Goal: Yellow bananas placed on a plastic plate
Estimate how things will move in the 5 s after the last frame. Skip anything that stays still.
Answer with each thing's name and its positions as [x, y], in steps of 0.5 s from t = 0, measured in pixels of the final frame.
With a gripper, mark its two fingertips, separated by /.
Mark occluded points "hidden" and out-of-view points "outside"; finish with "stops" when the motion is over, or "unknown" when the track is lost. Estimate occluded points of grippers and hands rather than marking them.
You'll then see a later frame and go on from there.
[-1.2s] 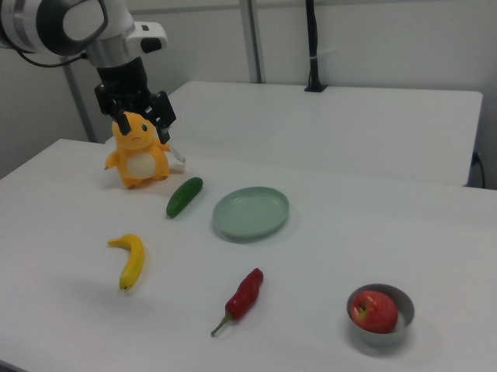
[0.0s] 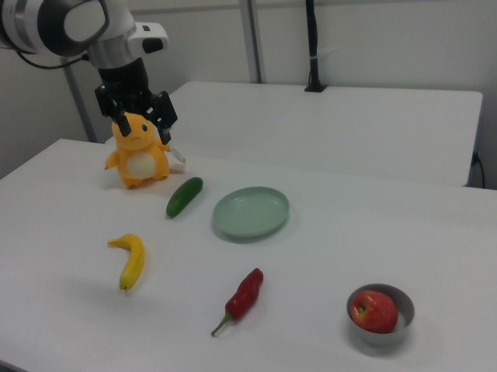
yellow banana: [133, 258] [133, 258] [133, 258] [133, 258] [133, 258] [133, 256] [133, 251] [134, 245] [167, 210] [207, 198] [249, 198]
gripper: [165, 141]/[129, 135] [152, 161]/[115, 158] [146, 196]/[111, 194] [141, 233]/[105, 235] [151, 256]/[115, 260] [151, 263]/[121, 267] [143, 266]/[132, 267] [144, 255]/[134, 257] [175, 213]/[165, 214] [230, 193]/[220, 195] [271, 194]/[261, 196]

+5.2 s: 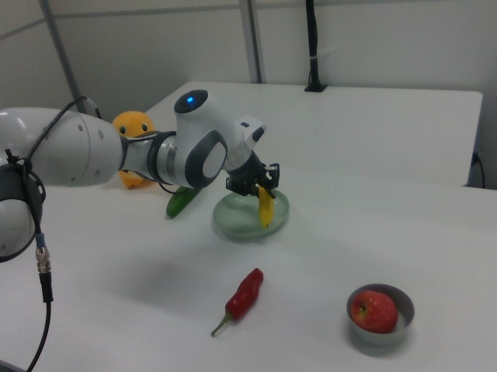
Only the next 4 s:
yellow banana: [262, 198] [259, 201] [255, 204] [251, 206] stops
gripper: [272, 195]/[263, 198] [271, 199]/[261, 202] [278, 190]/[250, 199] [277, 153]/[245, 160] [244, 124]/[209, 125] [165, 134]/[133, 124] [125, 147]/[95, 137] [134, 150]/[100, 143] [142, 148]/[107, 141]

